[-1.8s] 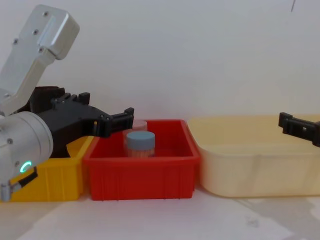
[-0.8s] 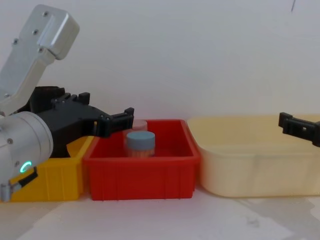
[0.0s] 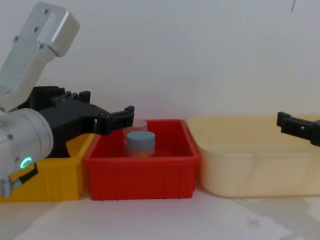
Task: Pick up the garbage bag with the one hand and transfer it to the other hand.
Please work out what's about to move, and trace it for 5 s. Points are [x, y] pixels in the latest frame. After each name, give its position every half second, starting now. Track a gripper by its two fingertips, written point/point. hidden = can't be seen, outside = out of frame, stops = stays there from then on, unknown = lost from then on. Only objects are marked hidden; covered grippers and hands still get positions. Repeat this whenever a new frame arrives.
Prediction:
black garbage bag roll: [50, 130] [50, 130] [50, 130] [50, 130] [50, 130] [50, 130] [50, 130] [53, 129] [57, 128] [59, 128] [59, 128]
left gripper: [131, 116]/[87, 98] [101, 73]/[53, 61] [62, 38]/[16, 32] [13, 48]/[0, 47] [20, 72]/[0, 72] [46, 87]/[18, 85] [71, 96]/[43, 91] [82, 100]/[64, 94] [83, 101]/[71, 95] stops
right gripper: [279, 121]/[319, 119] [241, 98]/[283, 96] [199, 77]/[243, 74] [162, 76]/[200, 73] [149, 86]/[181, 83] [145, 94]/[173, 90] [140, 97]/[167, 93] [129, 103]/[155, 97] [116, 110]/[142, 104] [105, 119]/[131, 112] [111, 127]/[134, 119]

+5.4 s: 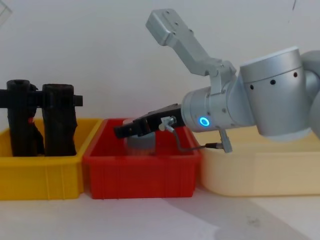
black garbage bag roll: [59, 128] [59, 128] [59, 128] [59, 128] [63, 111] [70, 83] [76, 55] [95, 37] [122, 35] [136, 36] [138, 36]
toothpick jar with blue lid: [141, 155] [139, 155] [137, 155] [136, 155] [139, 136] [144, 105] [150, 74] [183, 59] [224, 68] [248, 77] [250, 107]
left gripper: [81, 101]/[71, 96] [81, 101]/[71, 96] [81, 101]/[71, 96] [81, 101]/[71, 96] [84, 82]/[75, 78] [90, 51]/[80, 49] [96, 20]/[86, 20] [112, 3]/[103, 3] [137, 1]/[128, 3] [150, 2]/[141, 4] [153, 1]/[144, 4]
right gripper: [115, 133]/[137, 125] [117, 139]/[136, 131] [118, 146]/[135, 137] [119, 149]/[131, 141] [123, 128]/[133, 122] [130, 94]/[139, 89] [136, 60]/[146, 56] [170, 45]/[179, 41] [212, 54]/[221, 51] [237, 64]/[245, 61] [245, 72]/[262, 67]

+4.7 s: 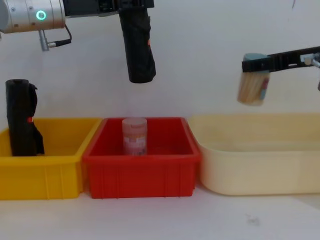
toothpick jar with blue lid: [254, 79] [247, 126] [243, 144] stops
right gripper: [243, 67]/[251, 63] [247, 75]/[269, 69] [240, 74]/[269, 68] [209, 58]/[239, 51] [175, 45]/[205, 39] [155, 40]/[183, 34] [145, 37]/[170, 32] [135, 34]/[158, 29] [125, 33]/[146, 29] [117, 35]/[137, 31] [110, 34]/[130, 31]

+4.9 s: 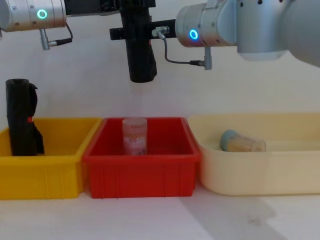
black garbage bag roll: [138, 35] [138, 35] [132, 36] [131, 36] [139, 34] [147, 33] [177, 30] [224, 28] [264, 35] [283, 81] [301, 126]
left gripper: [154, 1]/[145, 4] [154, 1]/[145, 4] [154, 1]/[145, 4] [154, 1]/[145, 4] [156, 1]/[142, 5] [157, 0]/[139, 6] stops
right gripper: [111, 34]/[130, 31] [107, 34]/[127, 32] [112, 34]/[121, 32] [111, 34]/[120, 32] [119, 34]/[128, 32] [127, 33]/[136, 31] [158, 31]/[167, 30] [203, 28]/[212, 27] [241, 27]/[251, 25] [243, 28]/[259, 25] [246, 29]/[267, 24]

